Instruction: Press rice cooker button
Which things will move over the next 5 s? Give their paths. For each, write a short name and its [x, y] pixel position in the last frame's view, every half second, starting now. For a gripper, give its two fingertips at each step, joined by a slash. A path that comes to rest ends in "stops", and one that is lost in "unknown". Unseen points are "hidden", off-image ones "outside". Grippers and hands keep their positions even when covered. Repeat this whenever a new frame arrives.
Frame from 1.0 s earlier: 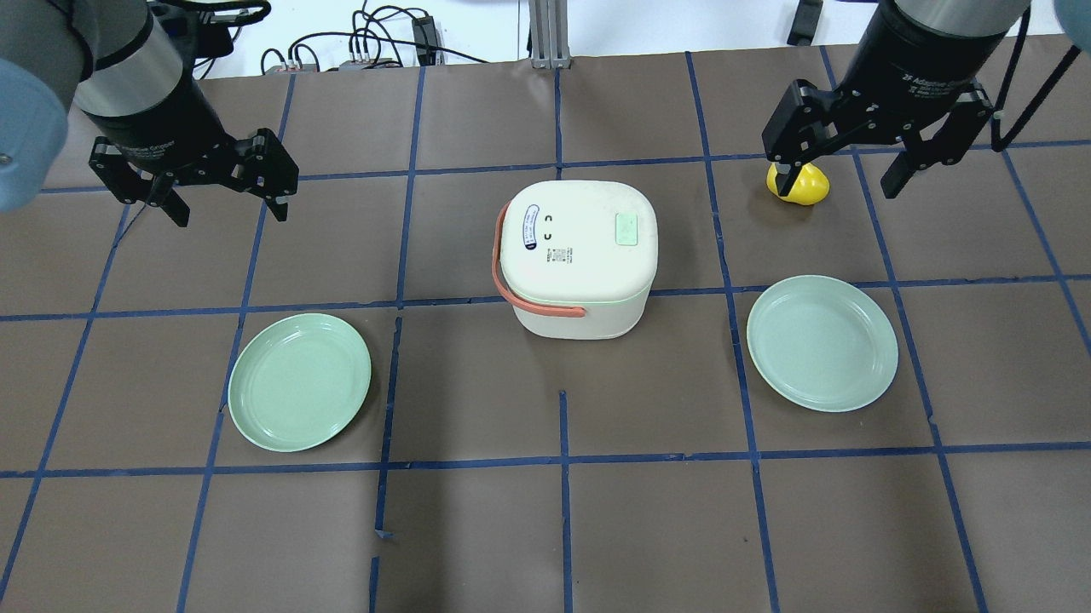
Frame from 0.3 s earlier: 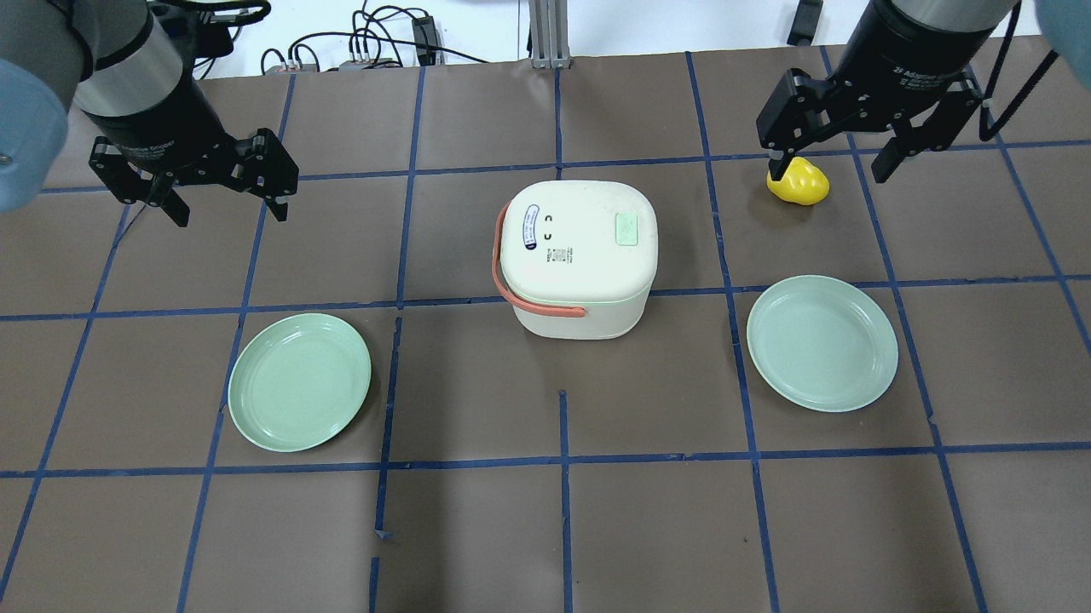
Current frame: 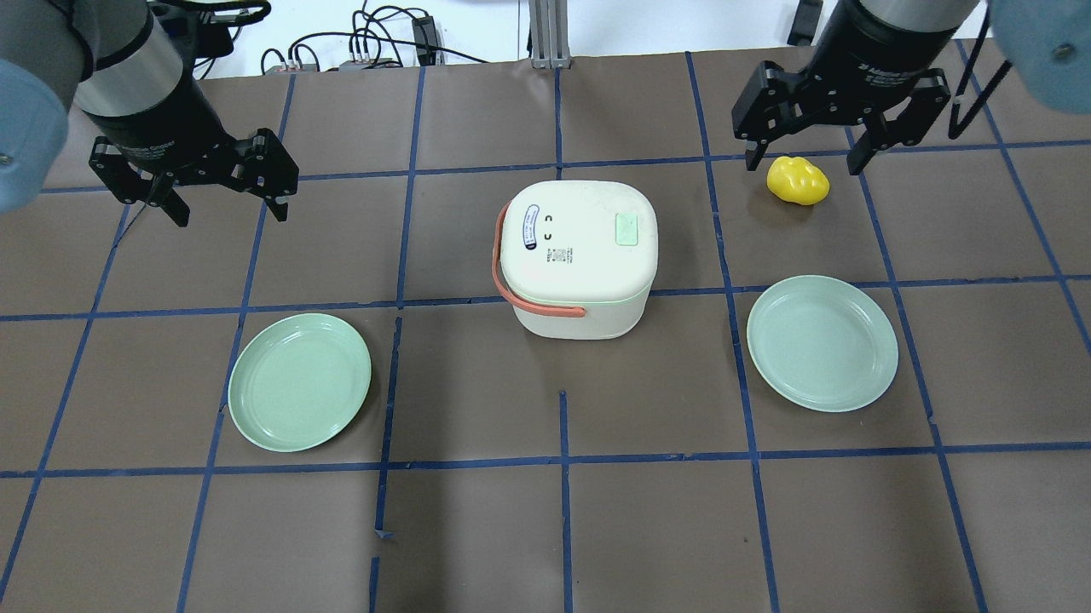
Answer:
robot's right gripper: [752, 163]/[847, 166] [650, 169]/[715, 173] [629, 195]/[642, 197] [625, 210]/[625, 210] [627, 214]/[628, 214] [628, 215]/[629, 215] [625, 214]/[626, 214] [625, 217]/[626, 217] [625, 219]/[626, 219] [625, 222]/[625, 222] [626, 209]/[628, 209]

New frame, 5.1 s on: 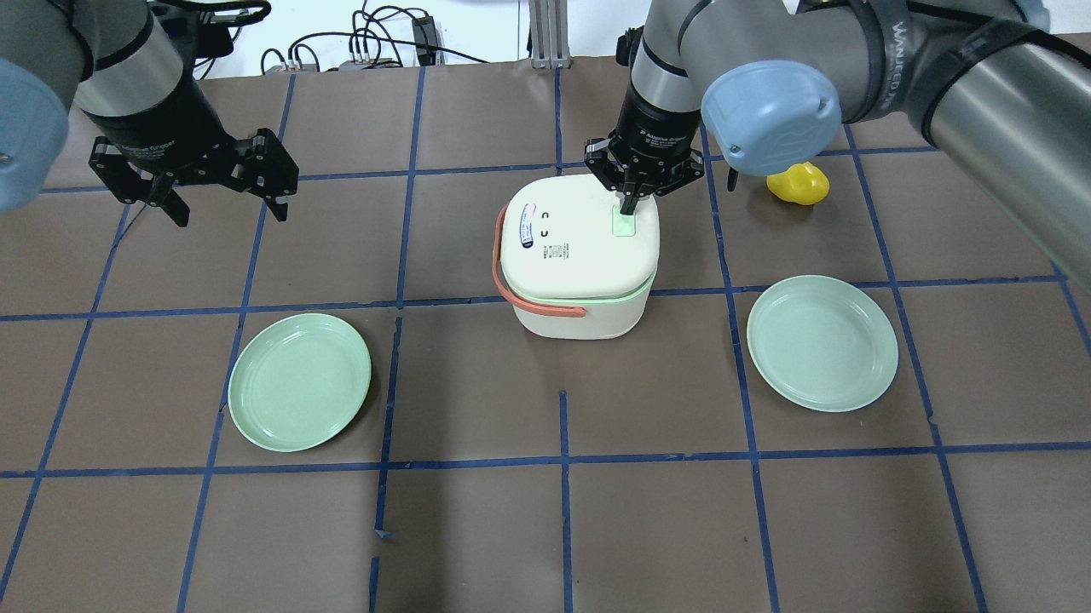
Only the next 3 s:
white rice cooker lid: [580, 237] [562, 214] [503, 192] stops
robot's right gripper: [627, 207]/[628, 207] [646, 171]/[655, 172] [730, 127]/[797, 124] [819, 152]/[919, 147] [809, 182]/[907, 180] [791, 186]/[886, 187] [790, 184]/[883, 184]

